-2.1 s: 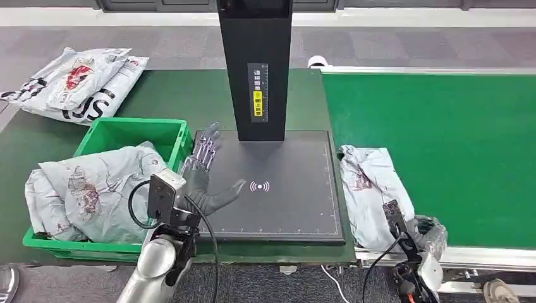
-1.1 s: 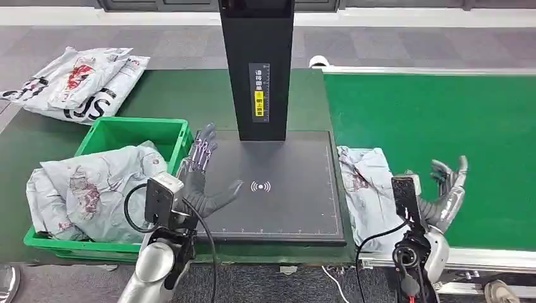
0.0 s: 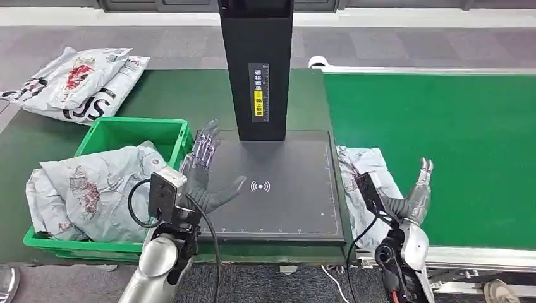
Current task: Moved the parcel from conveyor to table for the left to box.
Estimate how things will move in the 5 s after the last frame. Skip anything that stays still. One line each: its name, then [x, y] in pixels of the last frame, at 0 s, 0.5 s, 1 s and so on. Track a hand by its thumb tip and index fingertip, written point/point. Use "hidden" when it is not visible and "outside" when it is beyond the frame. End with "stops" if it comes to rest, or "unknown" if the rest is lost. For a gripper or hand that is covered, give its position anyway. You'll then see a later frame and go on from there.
grey plastic parcel: [373, 199] [373, 199] [372, 199] [370, 199] [368, 199] [370, 187] [371, 118] [326, 110] [269, 118] [254, 164] [257, 180]
left robot hand: [245, 177]/[216, 121] [243, 177]/[216, 121] [243, 176]/[215, 121] [242, 176]/[214, 121] [241, 175]/[214, 119] [240, 176]/[211, 120] [233, 176]/[202, 119] [231, 173]/[199, 116] [225, 166]/[192, 109] [222, 163]/[186, 107] [217, 160]/[180, 105]
right robot hand: [376, 189]/[425, 159] [377, 203]/[419, 176] [378, 212]/[409, 192] [382, 213]/[395, 205] [381, 214]/[390, 205] [385, 193]/[393, 186] [410, 143]/[414, 134] [391, 128]/[397, 119] [311, 135]/[314, 126] [294, 154]/[298, 143] [294, 174]/[304, 151]

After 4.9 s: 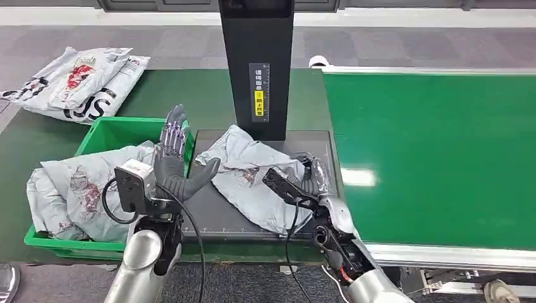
grey plastic parcel: [255, 179] [260, 182] [260, 182] [260, 182] [260, 182] [261, 181] [260, 182] [252, 176] [222, 104] [187, 56] [93, 59]
left robot hand: [218, 160]/[181, 105] [216, 159]/[178, 105] [226, 164]/[188, 111] [269, 181]/[248, 132] [298, 196]/[290, 163] [305, 211]/[300, 183] [299, 218]/[299, 198] [291, 206]/[290, 186] [247, 117]/[232, 91] [201, 64]/[176, 33] [116, 55]/[85, 30]
right robot hand: [293, 172]/[299, 157] [301, 178]/[328, 131] [328, 168]/[389, 115] [384, 166]/[499, 111] [402, 161]/[514, 109] [408, 160]/[521, 110] [415, 158]/[527, 110] [423, 160]/[533, 113] [434, 166]/[535, 122] [437, 170]/[535, 128] [441, 183]/[535, 142]

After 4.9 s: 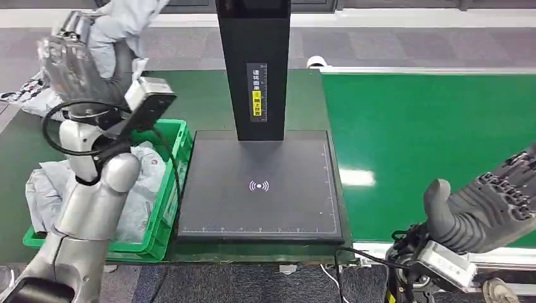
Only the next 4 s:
grey plastic parcel: [105, 42] [46, 126] [75, 147] [102, 152] [104, 153] [106, 153] stops
left robot hand: [124, 44]/[90, 17] [86, 102]/[64, 85] [127, 131]/[109, 115] [167, 152]/[148, 118] [177, 147]/[152, 112] [209, 140]/[165, 85] [248, 157]/[213, 94] [257, 174]/[227, 123] [250, 202]/[223, 159]
right robot hand: [441, 181]/[535, 140] [442, 193]/[535, 152] [443, 190]/[535, 150] [445, 182]/[535, 144] [442, 182]/[535, 141] [435, 186]/[528, 148] [398, 174]/[495, 134] [372, 177]/[431, 150] [357, 198]/[405, 175]

